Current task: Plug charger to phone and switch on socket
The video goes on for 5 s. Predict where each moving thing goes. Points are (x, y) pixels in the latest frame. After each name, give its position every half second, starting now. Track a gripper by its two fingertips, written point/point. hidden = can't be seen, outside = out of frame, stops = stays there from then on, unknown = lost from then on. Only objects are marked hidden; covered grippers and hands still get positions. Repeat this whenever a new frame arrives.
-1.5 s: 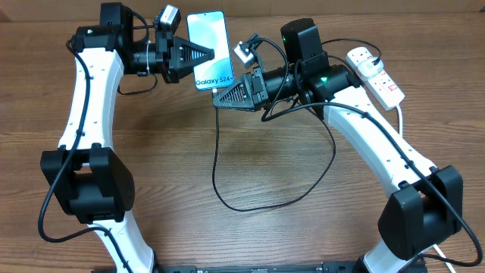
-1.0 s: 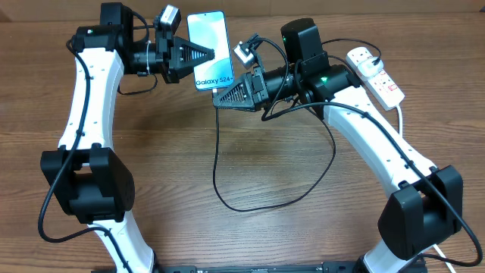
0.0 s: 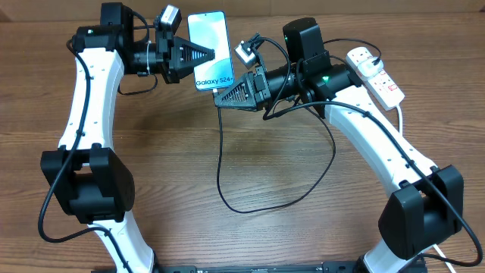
blue-screen smartphone: (211, 50) (209, 50) (209, 50) (208, 49) (207, 49) (206, 49) (206, 50) (208, 53) (201, 57) (212, 75) (234, 97)
black charging cable: (297, 127) (298, 127) (297, 126) (297, 125) (296, 125) (296, 125) (296, 125) (296, 126) (293, 127) (295, 132) (300, 137)
robot's left gripper: (214, 55)/(214, 55) (212, 55)/(212, 55) (212, 55)/(212, 55) (211, 55)/(211, 55) (210, 54)/(210, 54) (210, 56)/(210, 56) (210, 56)/(210, 56) (214, 59)/(214, 59) (196, 63)/(196, 63) (225, 83)/(225, 83) (237, 104)/(238, 103)
robot's right gripper: (218, 103)/(218, 103) (219, 102)/(219, 102) (219, 101)/(219, 101) (218, 99)/(218, 99) (216, 95)/(216, 95) (216, 96)/(216, 96) (216, 96)/(216, 96) (217, 87)/(220, 89) (218, 88)/(233, 98) (240, 107)/(269, 119) (243, 109)/(273, 119)

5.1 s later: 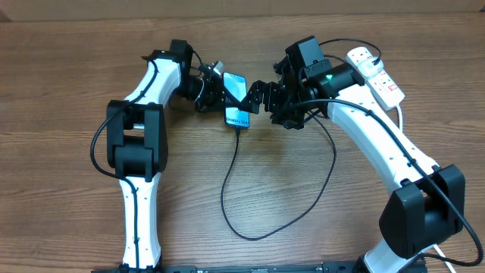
blue-screen smartphone: (236, 100) (234, 106) stops
robot's left gripper: (238, 105)/(239, 105) (232, 112)/(238, 109) (208, 111)/(234, 102) (175, 60)/(208, 52) (148, 32)/(189, 27) stops
robot's right gripper: (243, 109)/(273, 119) (243, 109)/(274, 119) (244, 110)/(274, 120) (287, 92)/(314, 102) (392, 23)/(428, 37) (415, 38)/(453, 52) (396, 66)/(430, 77) (389, 65)/(422, 75) (385, 71)/(418, 82) (384, 72)/(416, 83) (382, 74)/(413, 87)

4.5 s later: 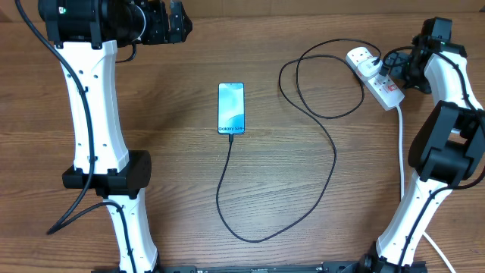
robot's right gripper: (384, 72)/(416, 83) (382, 75)/(413, 87) (387, 74)/(419, 89) (406, 72)/(446, 96) (387, 114)/(431, 134) (386, 160)/(429, 179) (382, 177)/(426, 197) (381, 176)/(424, 196) (363, 160)/(404, 167) (344, 166)/(384, 160) (339, 154)/(379, 145)

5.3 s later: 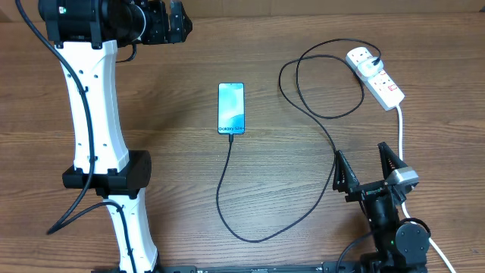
robot's left gripper: (146, 32)/(187, 27) (146, 32)/(187, 27) (146, 32)/(187, 27) (146, 32)/(188, 27) (146, 32)/(187, 27) (146, 32)/(187, 27) (146, 32)/(187, 27) (112, 48)/(163, 45) (111, 105)/(160, 102) (115, 131)/(162, 129) (117, 171)/(163, 169)
robot's right gripper: (340, 151)/(380, 143) (342, 152)/(381, 149) (347, 152)/(387, 151) (350, 152)/(392, 150) stops

